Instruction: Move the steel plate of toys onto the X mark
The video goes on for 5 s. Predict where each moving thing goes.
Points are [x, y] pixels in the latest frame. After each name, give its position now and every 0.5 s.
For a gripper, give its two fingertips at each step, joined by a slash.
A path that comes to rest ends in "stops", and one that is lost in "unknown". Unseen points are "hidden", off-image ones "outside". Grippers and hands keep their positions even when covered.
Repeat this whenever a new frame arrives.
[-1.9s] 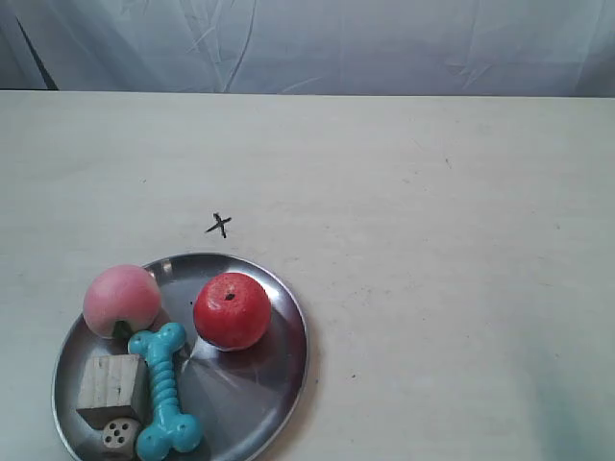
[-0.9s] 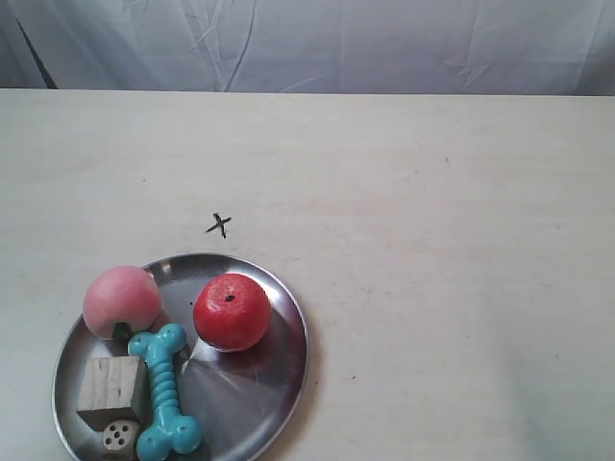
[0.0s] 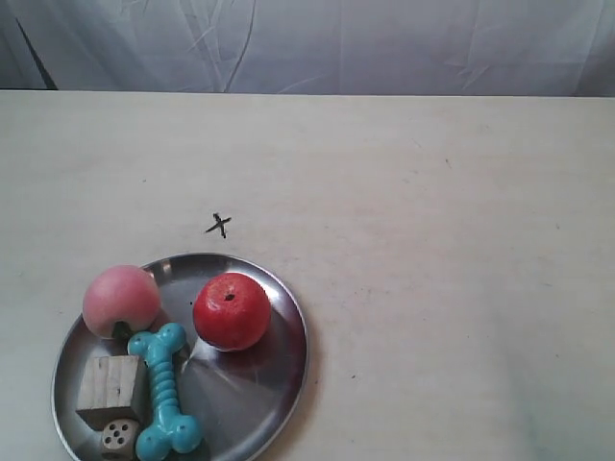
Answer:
round steel plate of toys: [181, 362] [181, 362] [181, 362] [181, 362] [181, 362] [181, 362] [180, 361] [177, 354] [172, 301] [190, 235] [212, 236]
robot's left gripper: outside outside [29, 298]/[29, 298] [28, 335]/[28, 335] [35, 373]/[74, 350] [50, 375]/[86, 347] [60, 375]/[93, 346] [67, 371]/[80, 361] [68, 316]/[78, 309] [90, 221]/[98, 216] [132, 239]/[138, 236]
robot's right gripper: outside outside [428, 331]/[428, 331] [401, 336]/[401, 336] [364, 351]/[387, 353] [335, 343]/[358, 347] [285, 370]/[305, 371] [290, 362]/[298, 363] [274, 293]/[280, 293] [288, 238]/[293, 239] [301, 238]/[305, 240]

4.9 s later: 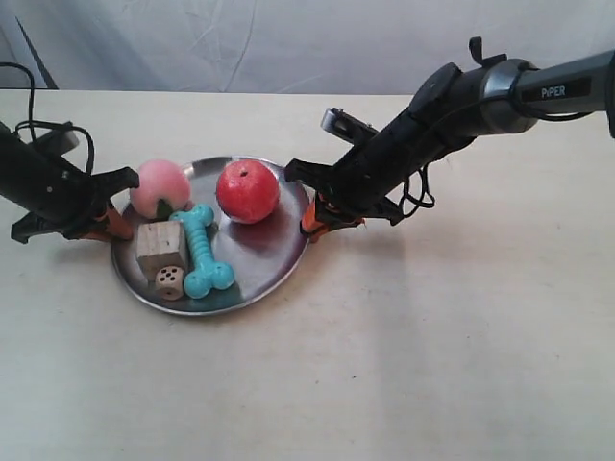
robot's left gripper: [130, 237]/[137, 234] [131, 239]/[138, 236] [127, 242]/[138, 237] [102, 250]/[130, 242] [81, 211]/[100, 205] [6, 33]/[6, 33] outside outside outside outside outside
robot's right gripper: [299, 232]/[304, 234] [302, 243]/[307, 244] [285, 242]/[312, 251] [285, 245]/[312, 253] [310, 235]/[338, 242] [349, 175]/[349, 176] outside outside outside outside outside

